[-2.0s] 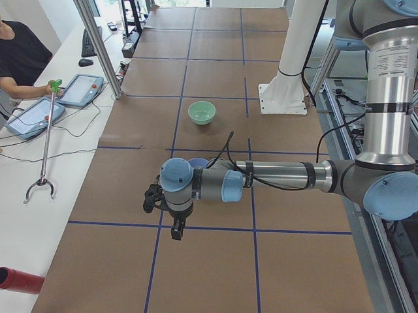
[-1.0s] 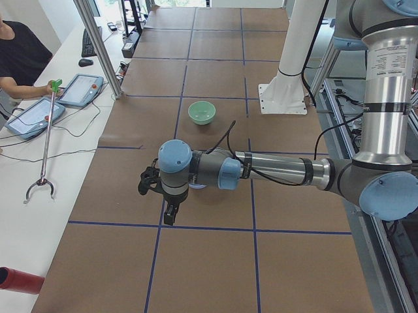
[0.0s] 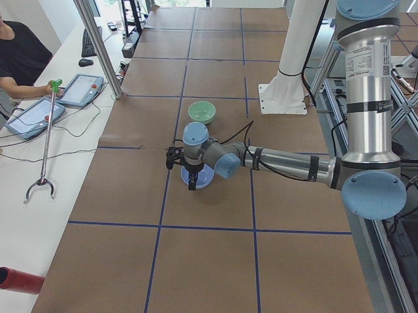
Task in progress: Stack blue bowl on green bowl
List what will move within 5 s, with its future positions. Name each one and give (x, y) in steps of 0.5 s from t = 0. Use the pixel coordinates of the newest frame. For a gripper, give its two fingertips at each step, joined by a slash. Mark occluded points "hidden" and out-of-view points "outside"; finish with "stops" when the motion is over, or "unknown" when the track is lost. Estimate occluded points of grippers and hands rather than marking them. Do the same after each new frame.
blue bowl: (197, 173) (198, 173) (201, 166) (204, 159) (205, 148) (201, 125) (201, 102) (201, 96) (202, 98) (202, 102) (201, 111)
black robot gripper: (191, 190)/(193, 182) (197, 196)/(198, 185) (199, 188)/(200, 178) (202, 180)/(203, 172) (203, 167)/(204, 160) (200, 142)/(201, 138) (204, 117)/(204, 114) (205, 110)/(205, 108) (205, 112)/(205, 109) (205, 114)/(205, 111) (205, 115)/(205, 112)

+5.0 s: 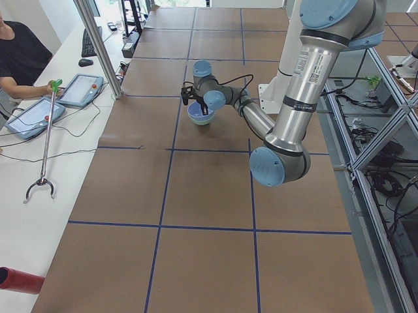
black robot gripper: (205, 115)/(205, 112) (203, 121)/(203, 114) (186, 135)/(187, 129) (170, 150)/(172, 145) (169, 184)/(171, 178) (171, 221)/(173, 214) (172, 238)/(174, 230) stops

